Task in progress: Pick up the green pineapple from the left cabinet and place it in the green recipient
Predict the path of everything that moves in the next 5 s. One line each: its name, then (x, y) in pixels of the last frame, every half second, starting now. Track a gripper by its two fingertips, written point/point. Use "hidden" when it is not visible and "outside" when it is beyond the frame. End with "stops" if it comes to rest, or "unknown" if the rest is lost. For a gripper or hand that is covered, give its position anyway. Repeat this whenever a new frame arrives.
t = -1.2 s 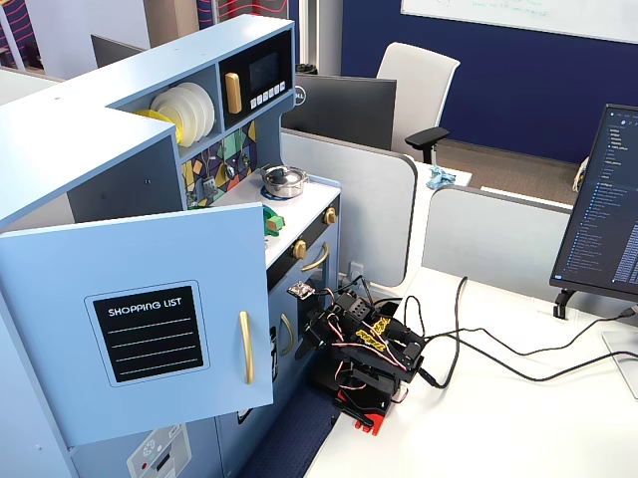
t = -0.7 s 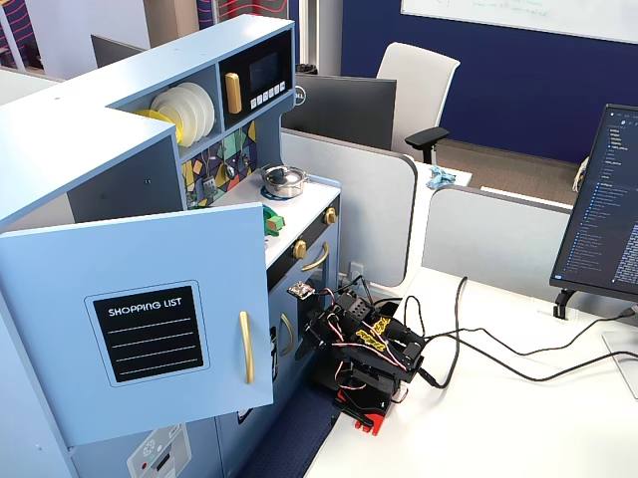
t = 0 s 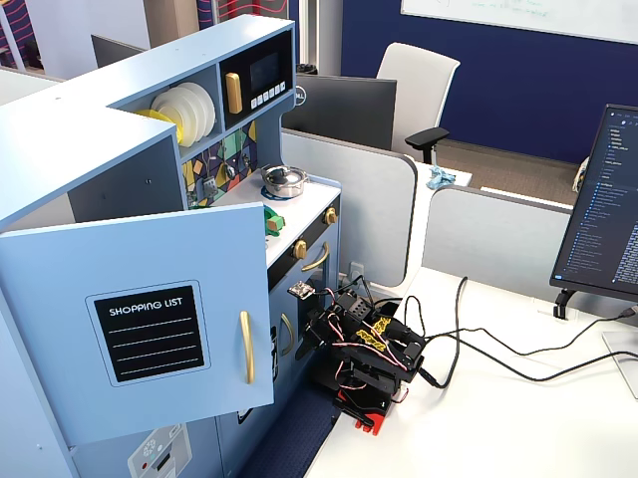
black robot gripper: (296, 360)/(300, 356) (296, 360)/(300, 356) (296, 360)/(300, 356) (275, 361)/(275, 351) (238, 348)/(238, 328) (208, 338)/(210, 312) (190, 336)/(192, 308) (177, 334)/(180, 306) (168, 333)/(171, 308) (163, 331)/(166, 313) (182, 324)/(185, 307)

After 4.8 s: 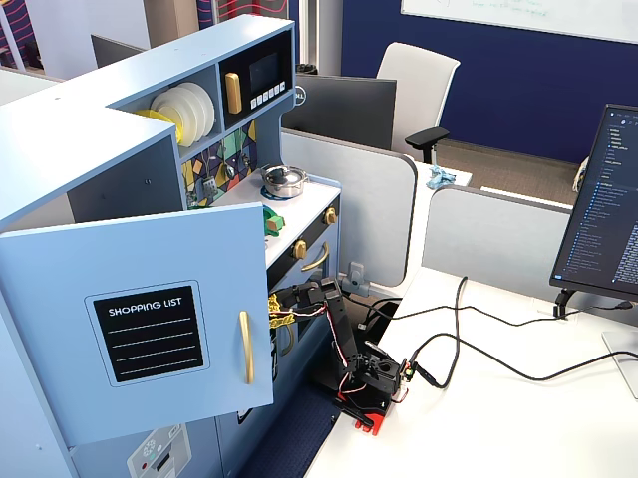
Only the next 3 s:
green toy pineapple: hidden hidden (267, 225) (229, 211) hidden hidden hidden
black robot gripper: (162, 330)/(164, 313) (212, 317)/(215, 299) (254, 238)/(262, 222) (219, 224)/(229, 210) (196, 221)/(203, 203) (197, 224)/(198, 202) (242, 269)/(244, 255)

